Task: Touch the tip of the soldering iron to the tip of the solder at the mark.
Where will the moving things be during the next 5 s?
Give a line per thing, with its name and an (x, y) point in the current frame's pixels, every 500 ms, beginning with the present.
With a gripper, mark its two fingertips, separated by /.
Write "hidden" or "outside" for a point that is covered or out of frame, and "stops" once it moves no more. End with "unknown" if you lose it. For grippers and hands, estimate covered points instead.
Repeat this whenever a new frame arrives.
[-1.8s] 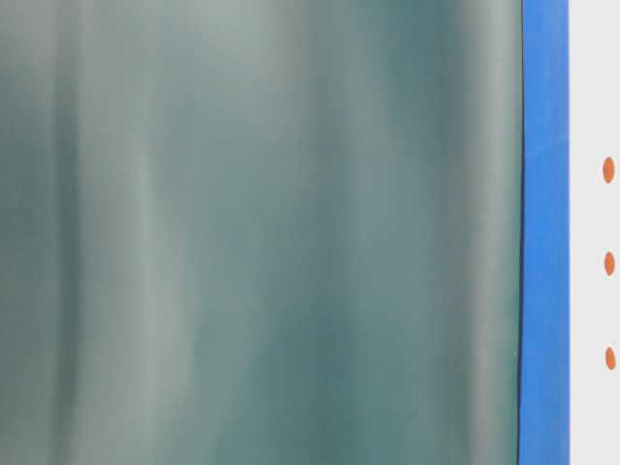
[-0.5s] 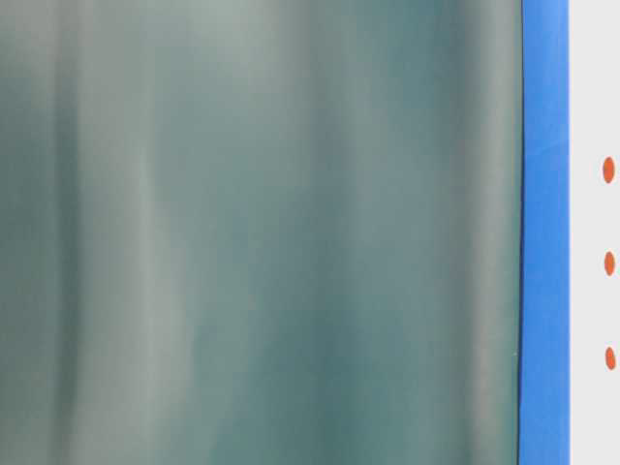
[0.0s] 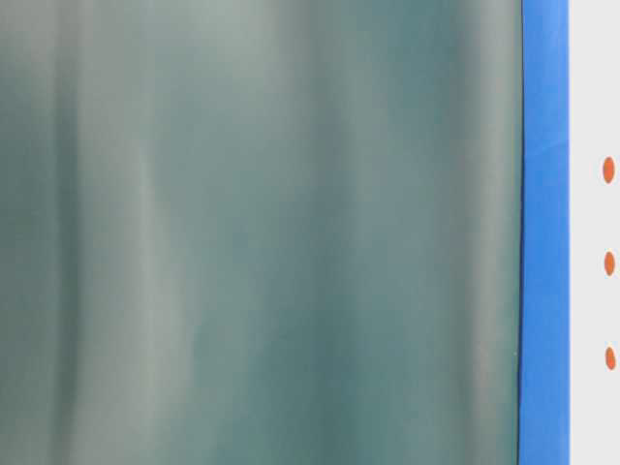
red-handled soldering iron: hidden hidden hidden hidden hidden (592, 19) (533, 75) (528, 82) (522, 89) (519, 95) (525, 110)
yellow solder wire: hidden hidden hidden hidden hidden hidden (545, 392) (563, 411) (582, 430) (599, 431) (608, 417)
left gripper: outside outside outside outside outside outside (530, 433)/(535, 445) outside outside outside (584, 463)/(588, 463)
right gripper: outside outside outside outside outside outside (554, 29)/(549, 21) (548, 39)/(543, 31) (543, 49)/(537, 41) (540, 56)/(534, 48) (546, 73)/(540, 65)

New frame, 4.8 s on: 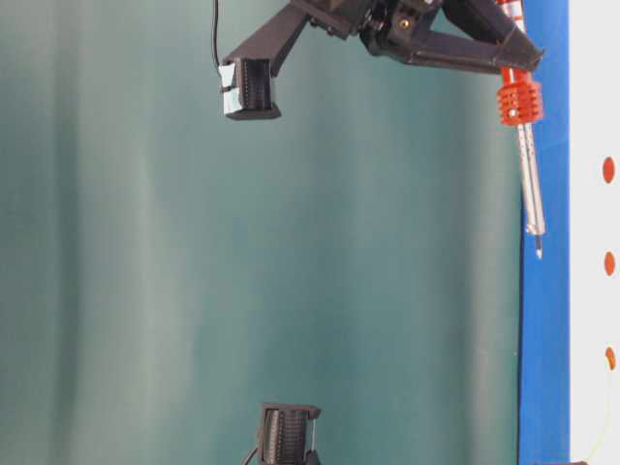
red-handled soldering iron: (519, 97) (534, 130) (549, 162) (564, 195) stops
yellow solder wire: (607, 417) (608, 417) (609, 418) (610, 418) (617, 422) (615, 421) (614, 420) (612, 418) (611, 418) (604, 420) (568, 430)
right gripper: (541, 58)/(535, 50) (554, 94)/(549, 86) (568, 129)/(562, 122) (582, 165)/(576, 157) stops

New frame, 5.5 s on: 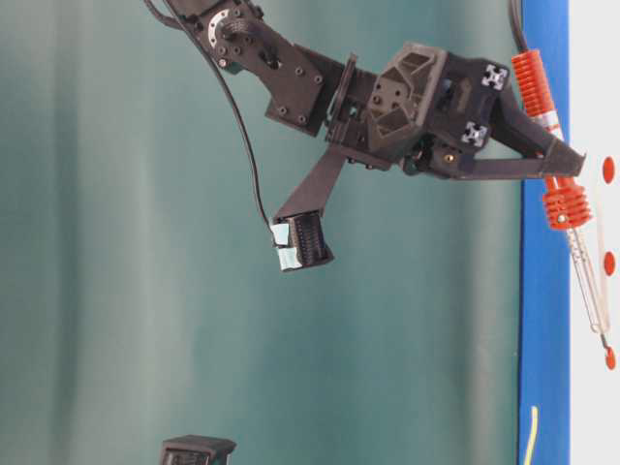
red-handled soldering iron: (564, 195) (547, 160) (531, 124) (519, 95) (529, 93) (541, 93) (556, 97) (562, 101) (560, 105) (567, 104) (567, 104)
yellow solder wire: (532, 440) (540, 415) (549, 389) (558, 368) (571, 359) (579, 355) stops
left gripper: outside outside outside (548, 389)/(552, 400) (569, 371)/(573, 382) (583, 359)/(586, 371) stops
right gripper: (582, 165)/(576, 157) (565, 126)/(559, 118) (547, 87)/(541, 79) (535, 55)/(529, 47) (546, 53)/(540, 46) (558, 54)/(552, 46) (574, 57)/(568, 49) (579, 62)/(573, 54) (578, 66)/(573, 58) (586, 64)/(580, 56) (586, 64)/(580, 56)

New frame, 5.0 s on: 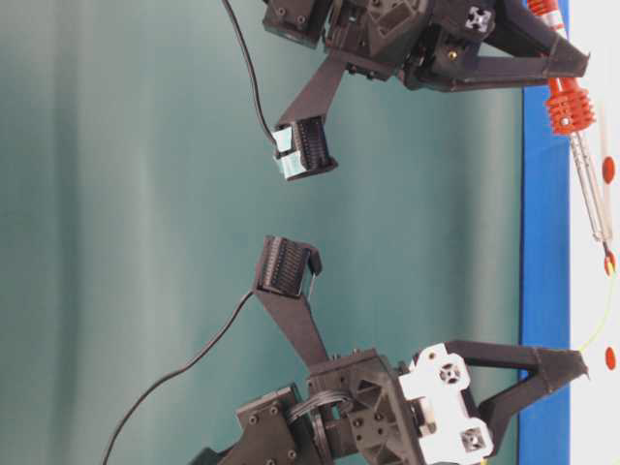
red-handled soldering iron: (567, 104) (567, 104) (567, 104) (567, 104) (560, 99) (545, 88) (527, 67) (506, 12) (511, 14) (520, 14) (540, 17)
yellow solder wire: (579, 355) (579, 355) (579, 355) (580, 357) (562, 369) (514, 394) (476, 414) (471, 398) (458, 334) (512, 310) (512, 310)
left gripper: (584, 359)/(587, 371) (584, 359)/(587, 371) (584, 359)/(587, 371) (584, 361)/(587, 373) (561, 379)/(565, 391) (504, 415)/(507, 428) (456, 444)/(460, 457) (462, 417)/(466, 429) (500, 302)/(505, 313) (586, 251)/(591, 263) (585, 251)/(590, 263)
right gripper: (586, 64)/(580, 56) (586, 64)/(580, 56) (586, 64)/(580, 56) (586, 64)/(580, 56) (579, 59)/(573, 51) (562, 46)/(556, 38) (548, 36)/(542, 28) outside outside outside outside

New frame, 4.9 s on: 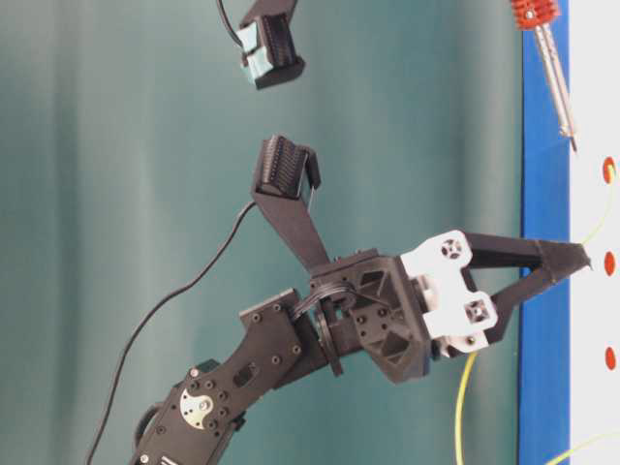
red-handled soldering iron: (537, 16) (560, 22) (569, 24) (569, 24) (569, 24) (568, 25) (568, 27) (568, 27) (568, 27) (513, 20) (444, 12)
yellow solder wire: (512, 310) (512, 310) (513, 312) (514, 315) (515, 318) (515, 319) (515, 319) (480, 329) (449, 374) (453, 385) (465, 384)
left gripper: (585, 251)/(590, 263) (585, 252)/(589, 263) (586, 254)/(589, 266) (586, 259)/(590, 270) (587, 263)/(591, 274) (587, 264)/(591, 276) (587, 264)/(591, 276) (542, 277)/(547, 289) (470, 363)/(475, 375) (450, 406)/(455, 418) (445, 433)/(451, 445)

